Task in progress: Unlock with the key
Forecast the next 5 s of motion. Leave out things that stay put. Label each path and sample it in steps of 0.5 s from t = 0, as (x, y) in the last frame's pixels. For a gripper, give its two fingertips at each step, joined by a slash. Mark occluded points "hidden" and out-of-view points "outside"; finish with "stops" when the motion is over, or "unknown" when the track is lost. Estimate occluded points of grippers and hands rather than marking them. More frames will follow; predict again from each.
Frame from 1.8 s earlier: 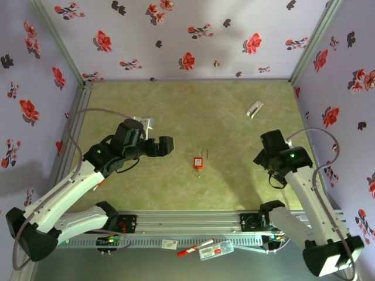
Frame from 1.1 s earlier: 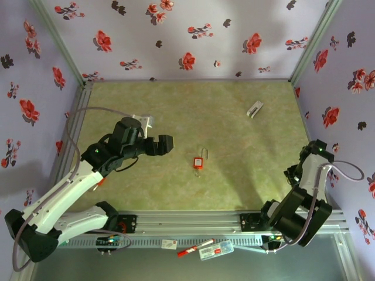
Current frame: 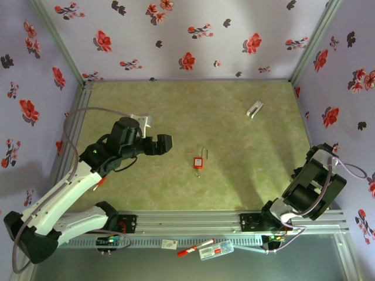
robot's left gripper: (151, 139)/(170, 139) (151, 139)/(171, 140) (152, 139)/(171, 140) (153, 139)/(172, 139) (157, 139)/(176, 139) (159, 139)/(177, 139) (159, 140)/(177, 140) (161, 141)/(179, 141) (163, 143)/(181, 142) stops
robot's right gripper: (296, 186)/(299, 193) (295, 185)/(298, 191) (296, 189)/(296, 189) (291, 180)/(296, 192) (276, 183)/(285, 198) (280, 190)/(288, 204) (280, 187)/(286, 199) (279, 190)/(283, 202) (279, 189)/(282, 200) (278, 188)/(281, 196) (272, 181)/(276, 189)

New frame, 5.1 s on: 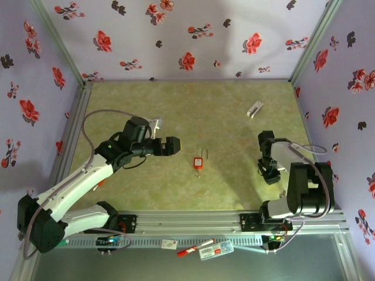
small metal key: (282, 195) (282, 195) (282, 195) hidden hidden hidden hidden hidden hidden hidden (247, 155)
robot's right gripper: (266, 173)/(270, 181) (274, 179)/(280, 192) (280, 186)/(287, 201) (280, 187)/(285, 201) (279, 185)/(284, 199) (278, 184)/(285, 196) (280, 188)/(282, 195) (279, 183)/(281, 191) (255, 147)/(257, 155) (243, 145)/(250, 155) (245, 149)/(252, 154)

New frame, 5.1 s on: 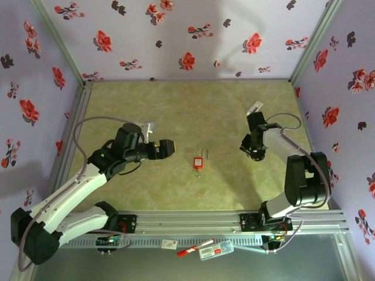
small metal key: (247, 155) (248, 156) (250, 154) (251, 154) (251, 154) (251, 154) (251, 154) (251, 154) (251, 154) (251, 154) (241, 162)
robot's right gripper: (245, 151)/(251, 155) (246, 155)/(252, 158) (246, 152)/(252, 154) (249, 153)/(253, 155) (252, 154)/(253, 155) (258, 152)/(260, 152) (253, 155)/(260, 164) (252, 150)/(255, 160) (251, 153)/(253, 160) (252, 155)/(253, 158) (254, 159)/(254, 159)

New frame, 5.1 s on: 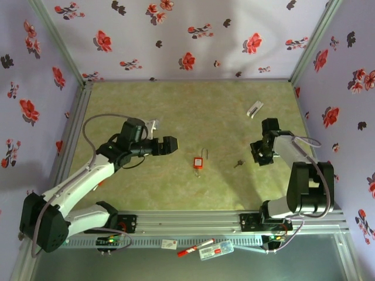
small metal key: (239, 164) (239, 164) (239, 164) (239, 164) (239, 164) (237, 160) (227, 139) (217, 118) (209, 113) (203, 113) (203, 115)
robot's left gripper: (162, 146)/(178, 144) (165, 143)/(180, 140) (164, 142)/(179, 140) (162, 143)/(178, 141) (161, 144)/(177, 141) (161, 143)/(177, 140) (164, 139)/(179, 135) (188, 128)/(193, 111) (203, 127)/(202, 107) (209, 115)/(206, 99) (207, 111)/(207, 106)
robot's right gripper: (254, 158)/(255, 159) (242, 149)/(248, 155) (238, 155)/(248, 154) (238, 163)/(245, 159) (239, 163)/(245, 160) (241, 160)/(243, 160) (237, 144)/(237, 144) (224, 109)/(224, 109) (208, 109)/(208, 109) (205, 109)/(205, 109) (206, 111)/(206, 111)

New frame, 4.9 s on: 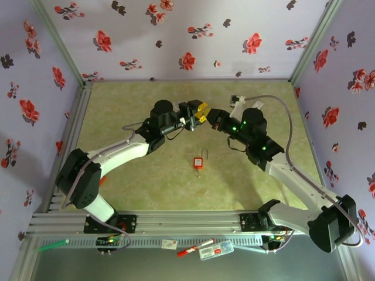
small metal key: (203, 115) (203, 116) (202, 116) (201, 117) (195, 118) (192, 115) stops
robot's left gripper: (208, 111)/(207, 104) (205, 111)/(205, 110) (201, 111)/(201, 110) (198, 109)/(198, 109) (190, 106)/(190, 106) stops
robot's right gripper: (206, 111)/(206, 111) (207, 112)/(207, 112) (209, 110)/(209, 110) (205, 110)/(209, 114) (204, 108)/(206, 118) (195, 116)/(196, 125) (193, 112)/(193, 120) (193, 113)/(193, 116) (193, 114)/(193, 115) (193, 114)/(193, 117) (193, 117)/(193, 117)

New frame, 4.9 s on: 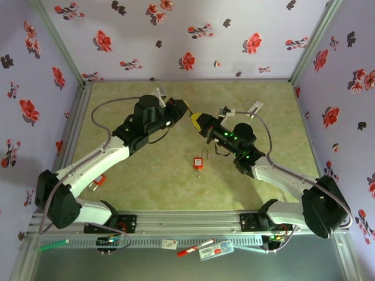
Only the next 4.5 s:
small metal key: (191, 113) (193, 114) (192, 122) (192, 133) (197, 135) (197, 138) stops
robot's left gripper: (188, 104)/(188, 104) (175, 113)/(184, 103) (123, 141)/(135, 122) (104, 178)/(109, 155) (98, 191)/(98, 170) (88, 183)/(93, 164) (101, 184)/(107, 170) (110, 179)/(116, 170) (90, 185)/(98, 168) (99, 182)/(107, 171)
robot's right gripper: (193, 116)/(193, 117) (196, 119)/(196, 119) (196, 126)/(196, 127) (196, 137)/(197, 137) (202, 138)/(202, 138) stops

